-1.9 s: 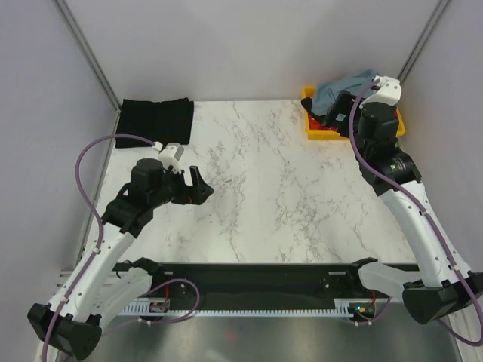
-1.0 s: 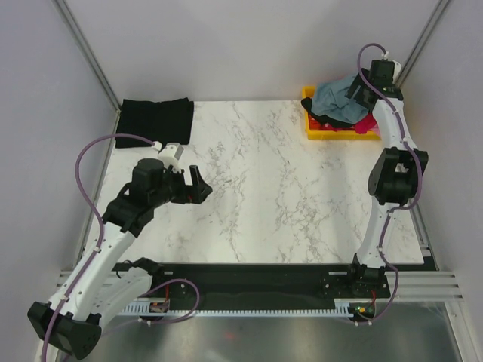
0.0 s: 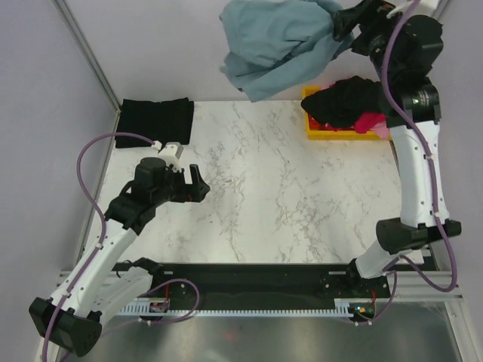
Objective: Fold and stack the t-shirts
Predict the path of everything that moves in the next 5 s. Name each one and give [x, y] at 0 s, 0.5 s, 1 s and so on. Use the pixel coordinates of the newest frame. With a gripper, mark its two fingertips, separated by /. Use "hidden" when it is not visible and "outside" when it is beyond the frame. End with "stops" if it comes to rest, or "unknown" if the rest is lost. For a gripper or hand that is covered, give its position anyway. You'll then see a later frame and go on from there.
blue-grey t-shirt: [281, 45] [265, 137] [251, 212] [251, 212] [251, 212] [251, 211] [254, 209] [269, 202] stops
robot's left gripper: [185, 186]/[208, 187] [175, 188]/[199, 187] [177, 202]/[200, 199] [186, 214]/[207, 212] [184, 212]/[205, 210] [183, 212]/[204, 209] [184, 213]/[205, 210] [200, 239]/[219, 238] [236, 275]/[253, 281] [255, 282]/[269, 288] [257, 287]/[258, 287]
robot's right gripper: [332, 16]/[357, 25] [319, 165]/[343, 172] [263, 211]/[285, 208] [244, 255]/[266, 247] [234, 285]/[253, 275] [243, 274]/[243, 274] [323, 129]/[323, 129] [350, 155]/[350, 155] [343, 159]/[343, 159] stops

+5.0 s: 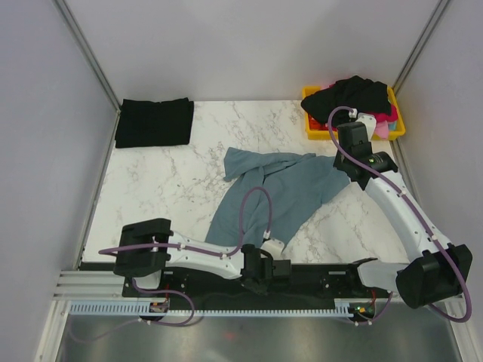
blue-grey t-shirt: [269, 202] [277, 194] [275, 177] [309, 177] [246, 181] [254, 179] [254, 179] [253, 180] [248, 181] stops
robot's left gripper: [257, 287]/[258, 287] [257, 241]/[257, 241] [148, 136]/[148, 136] [135, 82]/[135, 82] [156, 82]/[164, 83] [143, 118]/[168, 114] [181, 189]/[202, 183] [170, 210]/[188, 200] [135, 207]/[151, 190] [155, 192]/[172, 182] [166, 197]/[184, 190]
robot's right gripper: [344, 161]/[344, 161] [353, 142]/[353, 142] outside [442, 15]/[442, 15] [263, 90]/[281, 92] [271, 91]/[294, 94] [285, 145]/[307, 149] [287, 158]/[309, 162] [308, 166]/[332, 173] [273, 115]/[289, 119] [263, 118]/[277, 121]

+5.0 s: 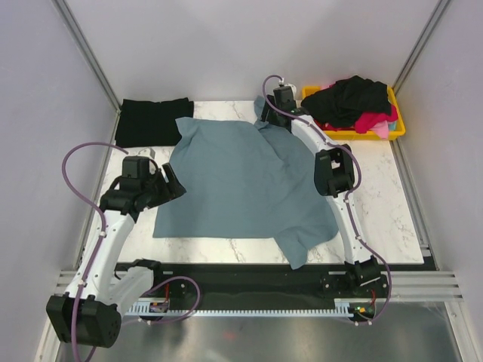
robot's right gripper: [263, 118]/[277, 121] [264, 117]/[275, 119] [265, 118]/[271, 119] [268, 121]/[268, 121] [242, 118]/[242, 118] [247, 119]/[262, 122] [266, 106]/[281, 110] [265, 118]/[277, 121] [266, 121]/[277, 124] [269, 120]/[269, 120] [235, 112]/[243, 114]

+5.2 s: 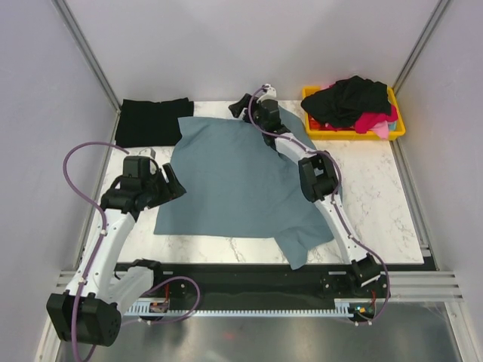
blue-grey t-shirt: [249, 180] [249, 179] [249, 179] [249, 179] [249, 179] [244, 174] [241, 170] [241, 170] [241, 170] [240, 169] [240, 165]
robot's left gripper: [166, 198]/[184, 190] [165, 204]/[182, 194] [171, 228]/[185, 215] [169, 209]/[183, 198] [168, 207]/[182, 196] [169, 207]/[183, 196] [171, 207]/[185, 197] [172, 207]/[187, 197] stops
robot's right gripper: [231, 107]/[245, 110] [273, 74]/[294, 80] [278, 257]/[301, 254] [302, 242]/[324, 246] [302, 247]/[303, 247] [282, 208]/[282, 208] [282, 176]/[302, 179] [277, 221]/[291, 220] [260, 204]/[274, 202] [272, 201]/[272, 201] [289, 158]/[294, 159]

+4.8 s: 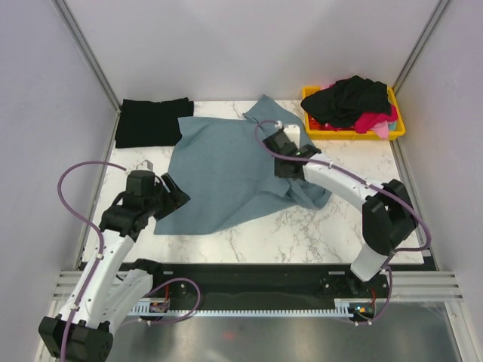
robot's right gripper: [285, 172]/[285, 172] [290, 157]/[307, 159] [281, 159]/[295, 159] [281, 172]/[287, 172] [270, 141]/[272, 141] [275, 143]/[286, 142] [269, 166]/[278, 164] [266, 174]/[272, 172] [271, 172]/[271, 172] [288, 156]/[288, 156] [332, 204]/[333, 205]

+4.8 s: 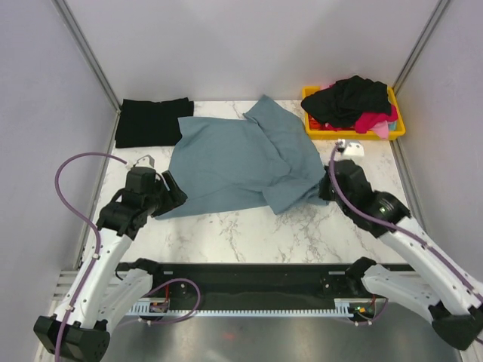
blue-grey t-shirt: [244, 162] [249, 166] [249, 166] [249, 166] [248, 170] [247, 176] [250, 181] stops
robot's left gripper: [169, 203]/[185, 195] [166, 206]/[182, 197] [162, 210]/[179, 201] [160, 209]/[178, 201] [160, 211]/[178, 203] [161, 220]/[179, 210] [167, 238]/[183, 226] [171, 246]/[187, 236] [167, 243]/[179, 229] [166, 241]/[175, 231] [170, 236]/[170, 236]
robot's right gripper: [320, 182]/[320, 182] [326, 220]/[339, 225] [302, 226]/[322, 231] [301, 227]/[303, 227] [302, 229]/[302, 229] [322, 243]/[322, 243] [301, 254]/[327, 255] [293, 263]/[319, 259] [288, 260]/[313, 255] stops

